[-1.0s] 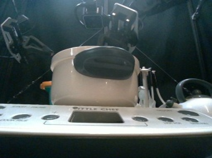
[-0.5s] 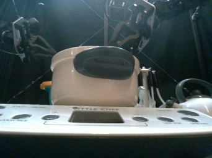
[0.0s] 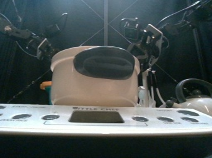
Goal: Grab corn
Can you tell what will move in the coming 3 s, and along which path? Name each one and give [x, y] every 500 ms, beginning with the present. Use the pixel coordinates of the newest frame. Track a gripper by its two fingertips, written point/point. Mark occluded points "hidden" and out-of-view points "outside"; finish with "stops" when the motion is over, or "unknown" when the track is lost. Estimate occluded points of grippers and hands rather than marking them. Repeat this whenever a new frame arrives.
teal pot with orange handle: [64, 94] [64, 94] [66, 94] [67, 95] stops
left gripper: [71, 66]/[66, 69] [83, 79]/[74, 81] [83, 81]/[74, 84] [83, 84]/[75, 86] [83, 84]/[77, 86] [83, 83]/[78, 85] [82, 86]/[77, 88]
right gripper: [122, 60]/[125, 63] [125, 63]/[128, 66] [127, 65]/[129, 68] [128, 67]/[131, 70] [129, 68]/[132, 71] [129, 68]/[132, 71] [130, 69]/[133, 72]

